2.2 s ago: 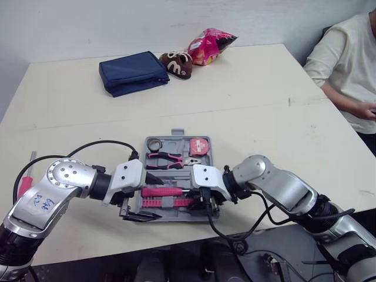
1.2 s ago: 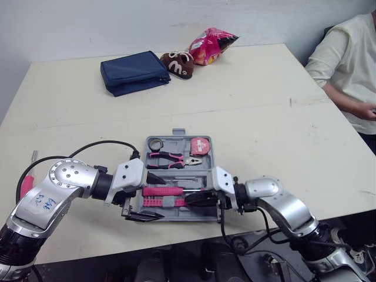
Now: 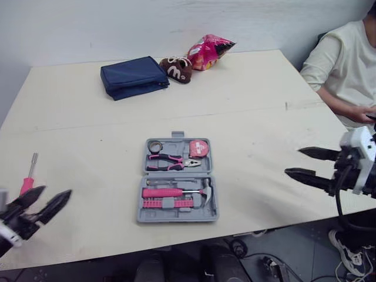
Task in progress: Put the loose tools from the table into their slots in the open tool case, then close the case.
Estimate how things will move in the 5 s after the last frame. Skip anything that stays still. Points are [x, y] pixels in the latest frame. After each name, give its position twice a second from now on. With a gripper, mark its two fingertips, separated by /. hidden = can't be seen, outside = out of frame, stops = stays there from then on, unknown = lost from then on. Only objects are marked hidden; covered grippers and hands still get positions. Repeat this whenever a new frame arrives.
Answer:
pink-handled screwdriver: [29, 179] [56, 166] [75, 154] [108, 160] [142, 166] [175, 173] [199, 209] [205, 211] [205, 212] [206, 213] [208, 213]
gray plastic tool case: [178, 180] [196, 180] [211, 182] [210, 181] [209, 180] [207, 180] [209, 180] [210, 180] stops
left gripper: [46, 186]/[72, 190] outside [11, 189]/[42, 188] [60, 183]/[81, 186] [109, 176]/[120, 184] [157, 170]/[160, 182] [184, 199]/[181, 211] [192, 201]/[190, 210] [193, 198]/[191, 205] [179, 186]/[178, 190] [166, 173]/[165, 176]
right gripper: [298, 150]/[284, 170] [303, 145]/[290, 168] [269, 136]/[266, 167] [264, 149]/[261, 180] [259, 162]/[257, 193] [254, 175]/[252, 206] [257, 186]/[251, 219] [256, 186]/[249, 218] [255, 183]/[248, 214] [264, 178]/[254, 204] [272, 172]/[259, 194]

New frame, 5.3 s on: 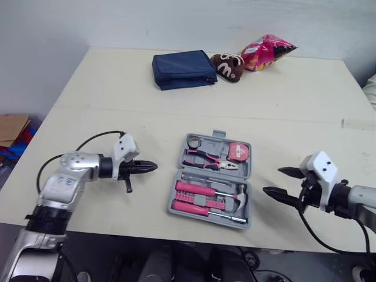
pink-handled screwdriver: [209, 213] [206, 213] [210, 215] [211, 215] [209, 215] [210, 214] [211, 206] [210, 187] [204, 193] hidden hidden
gray plastic tool case: [213, 181] [209, 180] [211, 180] [212, 181] [210, 181] [210, 179] [213, 171] [213, 153] [209, 170] [211, 181] [214, 178]
left gripper: [157, 165]/[157, 167] [176, 168]/[175, 170] [175, 167]/[176, 172] [156, 153]/[169, 165] [170, 155]/[174, 161] [179, 155]/[178, 158] [178, 149]/[178, 152] [176, 135]/[178, 137] [170, 148]/[172, 152] [116, 162]/[132, 179] [145, 158]/[155, 169]
right gripper: [277, 169]/[263, 189] [250, 178]/[250, 180] [248, 172]/[246, 178] [262, 155]/[247, 170] [246, 159]/[241, 166] [239, 160]/[240, 163] [244, 152]/[244, 155] [247, 137]/[244, 140] [248, 156]/[244, 158] [266, 203]/[259, 229] [260, 198]/[255, 215]

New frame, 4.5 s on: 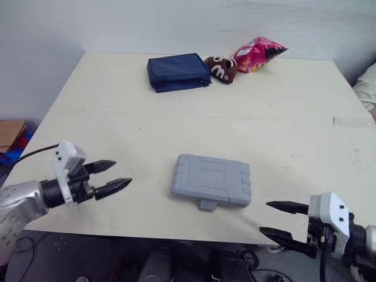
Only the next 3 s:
gray plastic tool case: [211, 181] [214, 178] [217, 175] [219, 173] [218, 172] [214, 170] [210, 169]
left gripper: [116, 162]/[132, 179] [145, 158]/[155, 169] [173, 154]/[177, 159] [198, 153]/[198, 155] [202, 155]/[203, 162] [183, 153]/[184, 169] [164, 151]/[164, 177]
right gripper: [266, 203]/[259, 229] [260, 198]/[255, 215] [254, 193]/[251, 201] [244, 191]/[243, 193] [241, 188]/[239, 195] [257, 178]/[250, 198] [274, 169]/[262, 200]

